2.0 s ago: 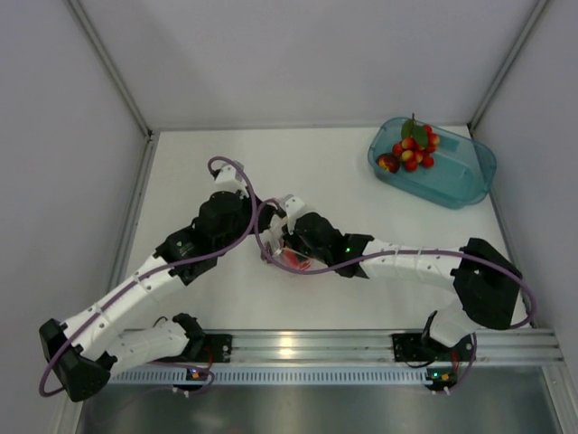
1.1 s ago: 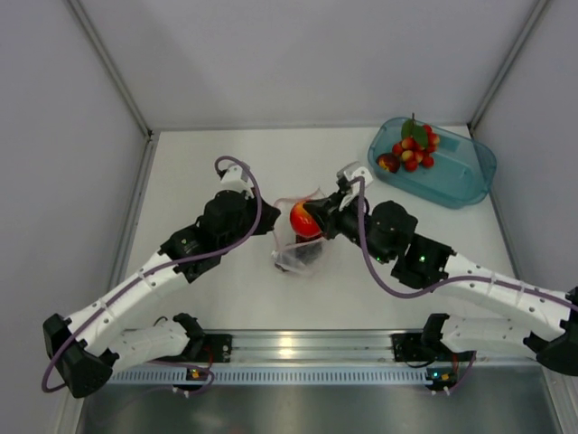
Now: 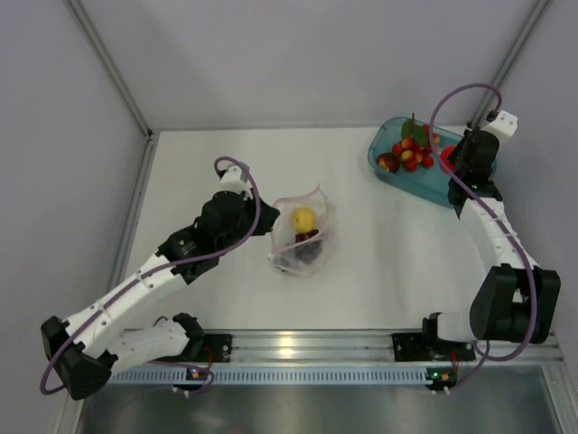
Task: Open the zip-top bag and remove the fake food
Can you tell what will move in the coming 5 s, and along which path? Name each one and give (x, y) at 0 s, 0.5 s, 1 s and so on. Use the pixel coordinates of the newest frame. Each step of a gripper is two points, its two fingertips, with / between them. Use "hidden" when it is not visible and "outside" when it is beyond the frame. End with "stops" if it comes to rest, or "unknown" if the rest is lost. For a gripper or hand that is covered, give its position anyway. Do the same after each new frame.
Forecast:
clear zip-top bag: (302, 232) (300, 234) (299, 235) (303, 231) (305, 227) (306, 228) (306, 229) (305, 230) (299, 231) (295, 231) (290, 229)
large red fake apple: (454, 159) (452, 178) (448, 183) stops
yellow fake pear: (303, 220) (303, 220) (304, 221) (304, 221) (304, 220) (305, 221) (304, 223) (299, 223) hidden (284, 221) hidden
robot's left gripper: (277, 212)/(277, 212) (274, 216)/(274, 216) (276, 219)/(276, 219) (282, 210)/(282, 210) (289, 200)/(289, 200) (297, 195)/(297, 195) (300, 205)/(300, 205) (285, 201)/(285, 201) (277, 205)/(277, 205) (270, 209)/(270, 209) (264, 214)/(264, 214)
robot's right gripper: (465, 145)/(466, 146) (461, 164)/(462, 164) (451, 143)/(479, 158) (410, 131)/(426, 145) (328, 167)/(339, 168) (303, 195)/(308, 196) (305, 191)/(307, 192) (302, 216)/(304, 216) (285, 216)/(293, 214) (281, 217)/(296, 213) (272, 217)/(294, 211)

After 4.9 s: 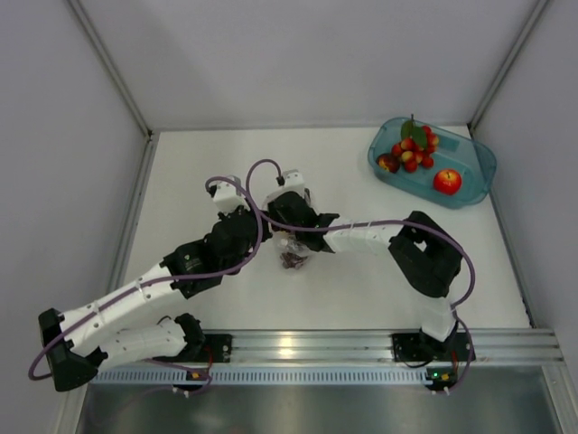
clear zip-top bag: (291, 230) (288, 226) (293, 227) (299, 227) (307, 228) (311, 229) (316, 224) (319, 223) (318, 226) (316, 224) (310, 222)
yellow fake pear: hidden (281, 220) hidden (296, 218) (298, 217) (303, 215) hidden hidden (309, 208) (306, 211) (351, 166)
dark purple fake grapes: (294, 249) (292, 244) (300, 246) (304, 248) (315, 247) (318, 248) (321, 246) (322, 247) (321, 250) (322, 249) (322, 245)
robot's left gripper: (266, 213)/(266, 213) (262, 216)/(262, 216) (264, 217)/(264, 217) (265, 216)/(265, 216) (267, 215)/(267, 215) (276, 215)/(276, 215) (287, 213)/(287, 213) (289, 214)/(289, 214) (292, 213)/(292, 213) (289, 211)/(289, 211) (278, 209)/(278, 209)
robot's right gripper: (275, 216)/(296, 211) (266, 220)/(292, 213) (275, 221)/(298, 213) (282, 217)/(306, 209) (286, 220)/(308, 209) (288, 220)/(311, 212) (291, 210)/(318, 205) (293, 214)/(321, 206) (298, 209)/(327, 202) (294, 217)/(318, 207) (331, 174)/(357, 168)

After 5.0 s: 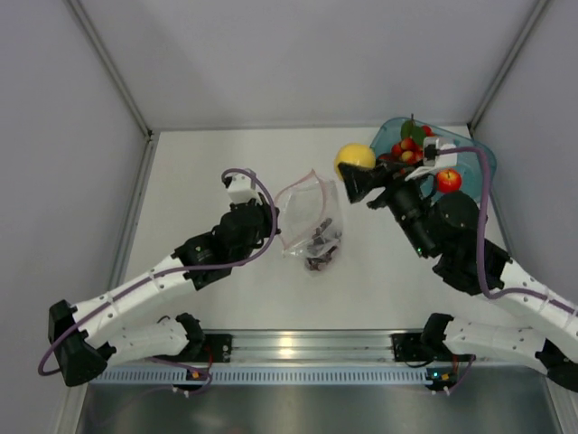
clear zip-top bag: (310, 222) (306, 222) (304, 222) (304, 222) (311, 220) (318, 223) (318, 227) (317, 231) (315, 231) (313, 235) (311, 236)
large red fake apple: (447, 182) (447, 182) (445, 182) (438, 180) hidden (426, 176) stops
yellow fake pear: (355, 162) hidden (460, 165) (447, 159) (453, 162) (451, 162) (450, 163) stops
dark purple fake grapes: (322, 245) (322, 245) (318, 247) (318, 248) (315, 248) (314, 249) (315, 249) (315, 249) (312, 252) stops
robot's left gripper: (276, 210)/(276, 210) (269, 210)/(269, 210) (269, 212)/(269, 212) (271, 213)/(271, 213) (283, 200)/(283, 200) (297, 200)/(297, 200) (301, 201)/(301, 201) (304, 203)/(304, 203) (288, 200)/(288, 200) (291, 207)/(291, 207) (291, 211)/(291, 211)
robot's right gripper: (343, 162)/(371, 159) (438, 146)/(463, 159) (454, 155)/(475, 168) (448, 148)/(475, 166) (368, 154)/(387, 159) (322, 187)/(326, 186) (317, 193)/(318, 193) (309, 183)/(309, 183) (322, 213)/(323, 213) (296, 230)/(328, 233) (309, 237)/(328, 238)

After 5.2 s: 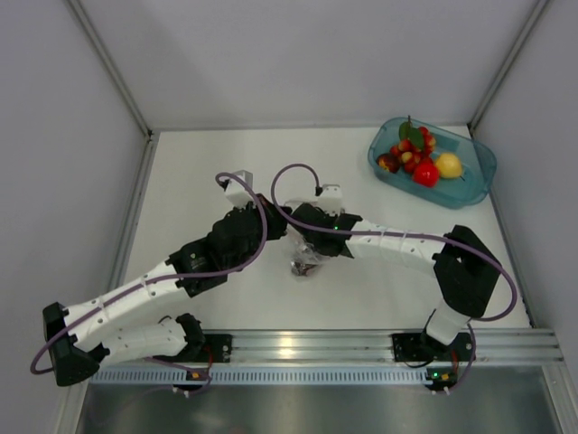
dark purple fake grapes: (308, 254) (305, 253) (303, 253) (303, 252) (303, 252) (307, 251) (307, 251) (308, 247) (310, 245) (314, 242) (308, 236)
robot's left gripper: (290, 209)/(290, 209) (288, 205)/(288, 205) (282, 204)/(282, 204) (282, 211)/(282, 211) (283, 213)/(283, 213) (288, 218)/(288, 218) (288, 220)/(288, 220) (285, 223)/(285, 223) (285, 222)/(285, 222) (285, 219)/(285, 219) (283, 214)/(283, 214)
robot's right gripper: (313, 235)/(329, 236) (299, 239)/(312, 238) (304, 240)/(319, 240) (296, 246)/(321, 245) (303, 245)/(315, 244) (303, 231)/(312, 230) (304, 239)/(320, 238) (306, 234)/(317, 233) (313, 231)/(315, 231) (317, 231)/(319, 230) (308, 231)/(310, 230)

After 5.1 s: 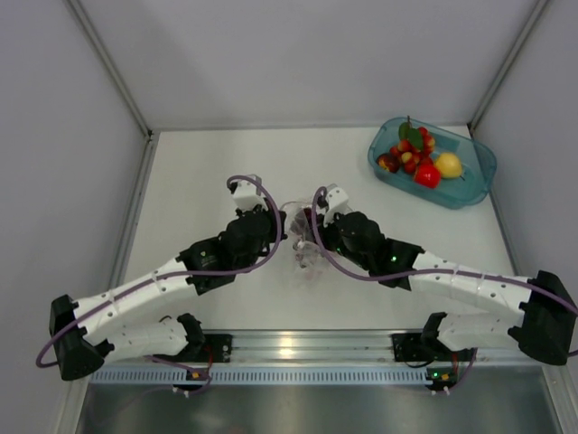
clear zip-top bag: (312, 238) (313, 243) (317, 247) (321, 251) (318, 252) (316, 253) (321, 252) (321, 247) (319, 248) (322, 241) (321, 223)
dark purple fake grapes: (307, 235) (311, 232) (314, 235) (318, 237) (315, 242) (314, 244) (319, 240) (317, 236) (313, 238) (316, 224) (307, 217)
robot's left gripper: (283, 213)/(283, 213) (284, 215)/(284, 215) (280, 214)/(280, 214) (289, 218)/(289, 218) (291, 222)/(291, 222) (295, 220)/(295, 220) (300, 223)/(300, 223) (294, 216)/(294, 216) (291, 217)/(291, 217) (297, 214)/(297, 214) (288, 213)/(288, 213)
robot's right gripper: (307, 232)/(309, 230) (311, 228)/(313, 227) (311, 240)/(312, 238) (320, 233)/(321, 232) (309, 238)/(311, 236) (312, 244)/(314, 242) (322, 227)/(324, 226) (314, 223)/(316, 221) (309, 230)/(310, 228) (318, 213)/(320, 211) (309, 194)/(311, 192)

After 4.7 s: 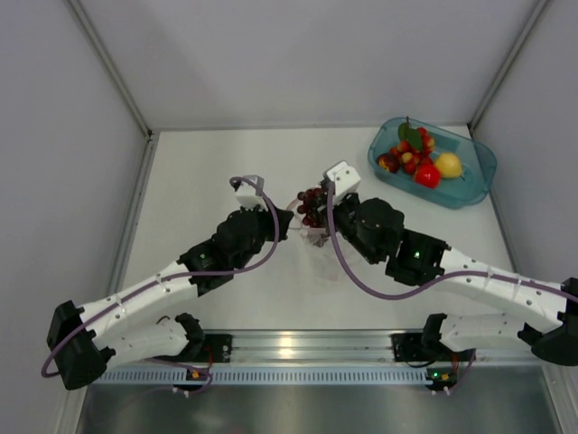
clear zip-top bag: (322, 235) (320, 213) (327, 220) (321, 230) (314, 228) (298, 230) (276, 228) (254, 226) (238, 219) (221, 205) (221, 217)
dark purple fake grapes: (314, 213) (301, 221) (301, 231) (305, 201) (373, 145) (445, 137) (460, 154) (463, 176) (462, 178) (458, 179) hidden
robot's left gripper: (290, 213)/(290, 213) (283, 213)/(283, 213) (284, 210)/(284, 210) (273, 214)/(273, 214) (262, 216)/(262, 216) (255, 211)/(255, 211) (246, 210)/(246, 210) (221, 200)/(221, 200) (205, 198)/(205, 198) (186, 189)/(186, 189) (208, 180)/(208, 180)
robot's right gripper: (315, 194)/(317, 193) (296, 216)/(297, 213) (301, 232)/(302, 230) (310, 194)/(312, 193) (399, 118)/(402, 118) (456, 121)/(458, 122) (474, 152)/(476, 154) (468, 170)/(469, 172) (472, 171)/(474, 173) (462, 162)/(483, 184) (412, 156)/(444, 169)

